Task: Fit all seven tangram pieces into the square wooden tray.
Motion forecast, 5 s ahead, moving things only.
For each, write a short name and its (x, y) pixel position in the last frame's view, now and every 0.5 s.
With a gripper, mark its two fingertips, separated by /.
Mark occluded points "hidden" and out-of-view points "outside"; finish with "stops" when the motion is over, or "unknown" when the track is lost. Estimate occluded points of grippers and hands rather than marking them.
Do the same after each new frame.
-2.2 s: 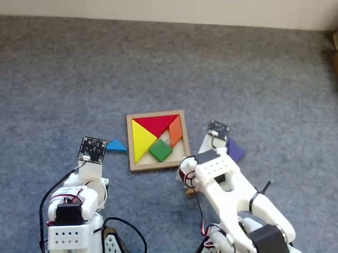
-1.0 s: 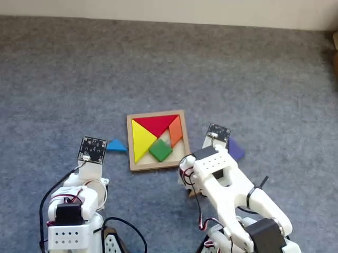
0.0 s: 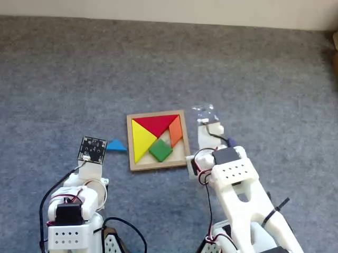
tan wooden triangle: hidden hidden hidden hidden hidden (151, 149) (149, 147) (147, 160) stops
right gripper: (202, 170)/(213, 169) (176, 162)/(185, 157) (160, 161)/(169, 154) (155, 159)/(162, 151) (155, 159)/(162, 151) (149, 150)/(157, 144) (147, 149)/(156, 143) (145, 160)/(153, 153) (145, 160)/(154, 153) (147, 159)/(156, 151) (152, 153)/(161, 146)

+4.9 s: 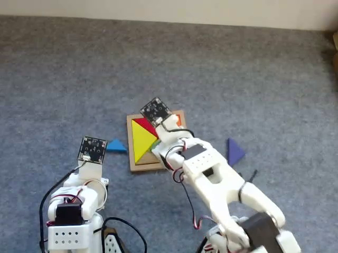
purple triangle: (234, 153) (234, 153) hidden hidden (234, 153) (234, 153) (234, 153) (233, 153) (232, 154) (232, 153) (230, 148)
right gripper: (154, 152)/(163, 145) (145, 158)/(154, 151) (168, 143)/(178, 138) (202, 134)/(214, 132) (217, 140)/(234, 139) (218, 146)/(239, 147) (221, 147)/(242, 150) (221, 148)/(241, 152) (222, 149)/(240, 153) (223, 148)/(238, 151) (221, 143)/(235, 145)

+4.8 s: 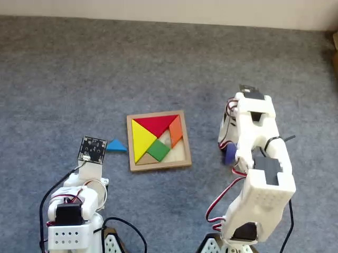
purple triangle: (232, 153) (226, 141) (200, 144) (188, 150) (185, 153) (180, 158) (178, 157) (177, 155) stops
right gripper: (224, 147)/(237, 150) (218, 137)/(232, 138) (190, 141)/(205, 139) (178, 147)/(193, 145) (175, 149)/(190, 150) (173, 151)/(186, 156) (171, 151)/(185, 155) (170, 150)/(184, 154) (168, 148)/(183, 153) (166, 147)/(183, 153) (163, 139)/(180, 144)

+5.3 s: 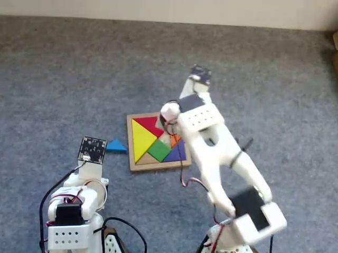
left gripper: (95, 191)/(91, 190) (95, 191)/(91, 190) (95, 191)/(91, 190) (95, 191)/(91, 190) (95, 191)/(91, 190) (95, 191)/(91, 190) (95, 191)/(91, 190) (95, 191)/(91, 190) (95, 191)/(91, 190) (95, 191)/(91, 190) (79, 164)/(74, 162)
right gripper: (161, 130)/(177, 135) (187, 131)/(203, 137) (206, 147)/(220, 153) (210, 164)/(219, 167) (212, 172)/(218, 172) (219, 183)/(224, 184) stops

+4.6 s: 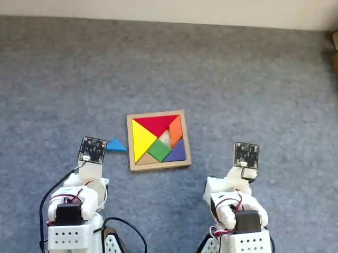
left gripper: (95, 191)/(91, 190) (74, 157)/(70, 155) (91, 161)/(83, 151) (108, 166)/(97, 147) (121, 168)/(109, 142) (118, 164)/(111, 141) (118, 161)/(113, 143) (116, 157)/(112, 142) (118, 156)/(112, 139) (124, 155)/(117, 140) (124, 153)/(118, 139)

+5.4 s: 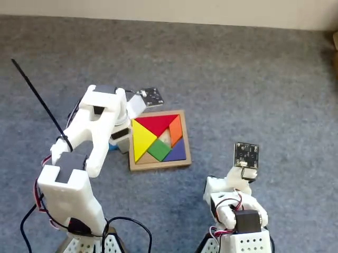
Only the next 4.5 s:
blue triangle: (115, 146) (115, 146) (115, 146) (115, 143) (128, 138) (153, 136) (163, 137) (164, 137) stops
left gripper: (125, 153)/(116, 139) (120, 155)/(113, 140) (119, 153)/(113, 140) (120, 148)/(112, 139) (135, 141)/(124, 134) (161, 135)/(149, 131) (170, 135)/(158, 132) (171, 134)/(159, 132) (192, 131)/(160, 131) (193, 130)/(160, 130)

